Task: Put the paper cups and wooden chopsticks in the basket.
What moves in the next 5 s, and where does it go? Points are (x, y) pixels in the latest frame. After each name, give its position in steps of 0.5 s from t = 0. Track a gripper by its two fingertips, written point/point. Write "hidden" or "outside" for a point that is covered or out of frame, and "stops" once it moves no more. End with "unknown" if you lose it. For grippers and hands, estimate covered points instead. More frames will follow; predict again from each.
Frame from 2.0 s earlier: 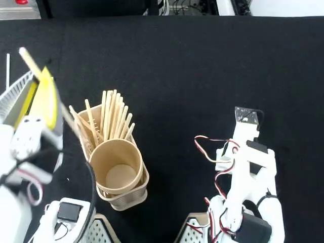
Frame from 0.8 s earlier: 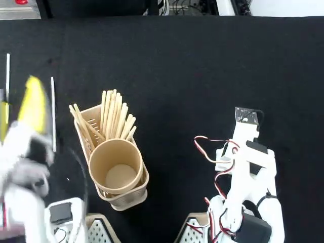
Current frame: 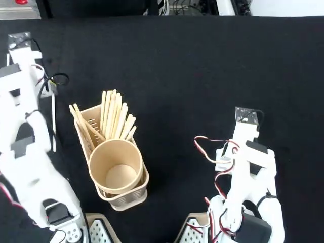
wooden chopstick: (53, 114) hidden hidden (35, 85) (86, 103) (93, 118) (89, 132) stops
wooden chopstick: (8, 89) (8, 89) hidden (8, 89) (8, 89) (8, 89) (8, 89) (8, 89) (8, 89) hidden (16, 117)
left gripper: (31, 96)/(54, 92) (45, 96)/(52, 95) (29, 74)/(36, 72) (26, 68)/(34, 67) (80, 91)/(87, 91) (69, 95)/(87, 93) (33, 96)/(60, 91) (10, 103)/(28, 97) (1, 104)/(13, 100) (5, 106)/(12, 103) (12, 111)/(19, 109)

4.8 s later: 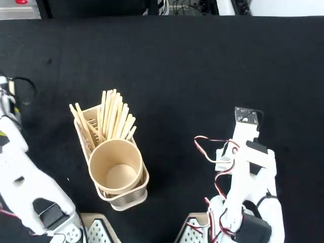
wooden chopstick: (14, 115) (20, 120) (26, 125) (32, 129) (20, 104) (40, 102) (68, 105) (82, 115) (92, 127) (96, 132) (96, 132)
left gripper: (10, 109)/(17, 107) (16, 113)/(23, 111) (22, 116)/(30, 114) (28, 120)/(36, 117) (11, 87)/(19, 86) (31, 89)/(39, 88) (60, 99)/(68, 98) (54, 117)/(62, 116) (39, 137)/(47, 135) (39, 151)/(47, 148) (48, 159)/(55, 157)
right gripper: (233, 153)/(240, 154) (233, 153)/(240, 154) (233, 153)/(240, 154) (233, 153)/(240, 154) (233, 153)/(240, 154) (233, 153)/(240, 154) (233, 153)/(240, 154) (235, 148)/(242, 150) (237, 142)/(244, 144) (231, 146)/(238, 147) (219, 158)/(227, 157)

